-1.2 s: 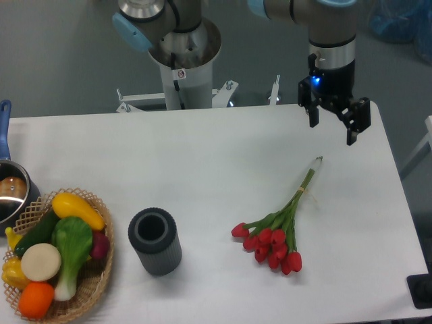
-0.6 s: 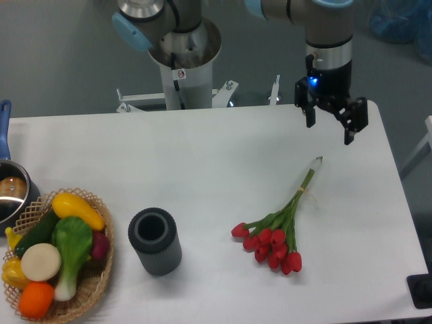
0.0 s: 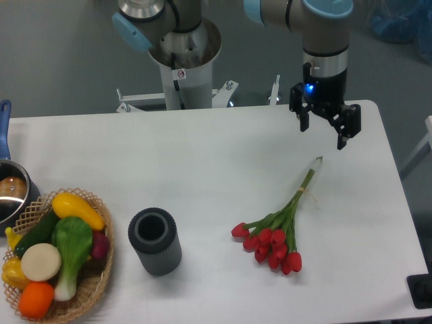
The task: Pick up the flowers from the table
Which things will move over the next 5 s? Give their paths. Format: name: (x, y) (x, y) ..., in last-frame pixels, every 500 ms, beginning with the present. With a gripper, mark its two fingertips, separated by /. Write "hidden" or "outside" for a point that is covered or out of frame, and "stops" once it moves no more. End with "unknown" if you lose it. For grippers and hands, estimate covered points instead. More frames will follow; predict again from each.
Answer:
gripper: (342, 145)/(307, 129) (336, 149)/(300, 133) (331, 168)/(296, 152) (327, 184)/(294, 167) (320, 196)/(289, 178) (319, 205)/(288, 187) (311, 208)/(281, 190) (307, 208)/(283, 193) (300, 205)/(291, 200) (301, 205)/(294, 201) (308, 207)/(300, 204)

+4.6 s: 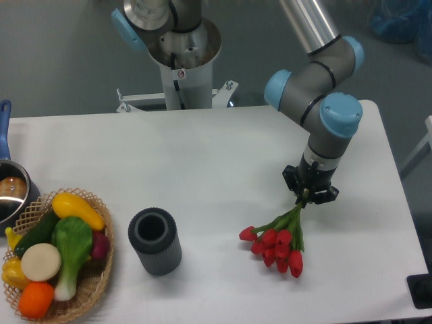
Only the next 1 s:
bunch of red tulips: (283, 231) (266, 232) (249, 233)
gripper: (303, 205)/(296, 201) (306, 209)/(298, 206) (273, 215)/(263, 211)

